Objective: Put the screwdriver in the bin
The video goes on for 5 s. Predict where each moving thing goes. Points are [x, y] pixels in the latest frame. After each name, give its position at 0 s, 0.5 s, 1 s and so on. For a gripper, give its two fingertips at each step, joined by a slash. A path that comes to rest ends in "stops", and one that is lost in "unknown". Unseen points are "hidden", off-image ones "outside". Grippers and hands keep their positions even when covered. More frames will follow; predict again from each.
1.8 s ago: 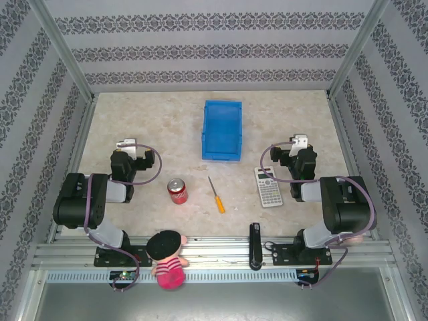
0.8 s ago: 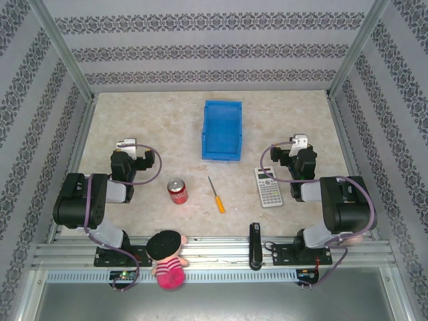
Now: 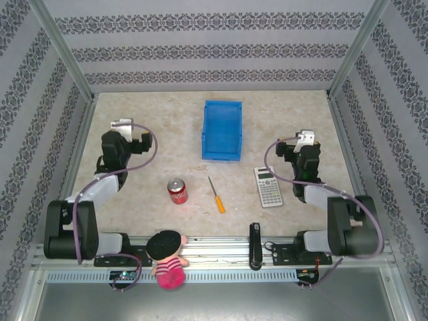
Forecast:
orange-handled screwdriver: [217, 196] [217, 196] [217, 196] hidden hidden hidden hidden hidden hidden hidden [224, 169]
left gripper: [112, 132]/[148, 132] [107, 128]/[142, 130] [110, 155]/[144, 161] [111, 160]/[144, 167] [112, 165]/[144, 171] stops
right gripper: [281, 140]/[318, 142] [269, 139]/[303, 143] [242, 191]/[266, 179] [219, 199]/[243, 190] [206, 203]/[230, 195] [208, 204]/[230, 197] [211, 203]/[227, 198] [214, 203]/[224, 200] [216, 202]/[221, 200] [219, 195]/[224, 193] [222, 179]/[227, 178]

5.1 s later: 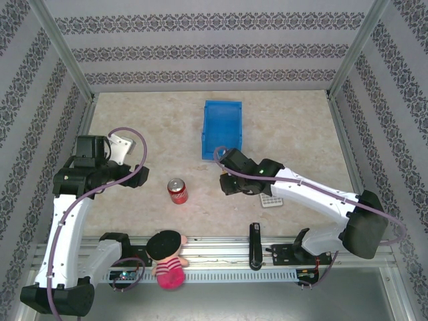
orange-handled screwdriver: [224, 169] [223, 141] hidden hidden [218, 136] stops
left gripper: [114, 162]/[146, 170] [114, 165]/[146, 172] [116, 166]/[148, 173] [117, 167]/[149, 175] [118, 166]/[150, 174] [117, 167]/[149, 175] [116, 166]/[147, 174] [114, 162]/[146, 169] [111, 157]/[143, 163] [110, 155]/[142, 161] [106, 153]/[140, 156]
right gripper: [223, 176]/[228, 175] [221, 148]/[226, 147] [218, 144]/[224, 144] [216, 140]/[222, 140] [215, 141]/[221, 141] [214, 139]/[226, 139] [214, 135]/[229, 135] [213, 126]/[233, 126] [238, 150]/[256, 147] [252, 164]/[275, 161] [272, 158]/[302, 160]

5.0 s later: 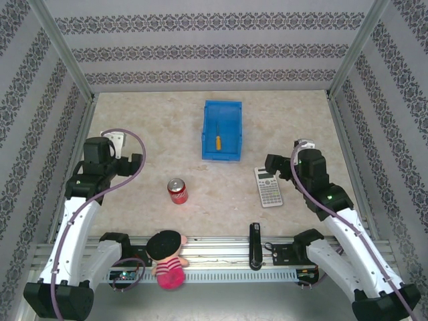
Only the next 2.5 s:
left gripper: [106, 153]/[140, 156] [99, 154]/[132, 150] [108, 161]/[142, 157] [111, 159]/[145, 155] [113, 150]/[148, 149] [118, 150]/[152, 150]
right gripper: [272, 158]/[302, 160] [284, 142]/[317, 147] [287, 150]/[324, 154] [280, 150]/[315, 153] [278, 148]/[312, 150] [278, 148]/[312, 150]

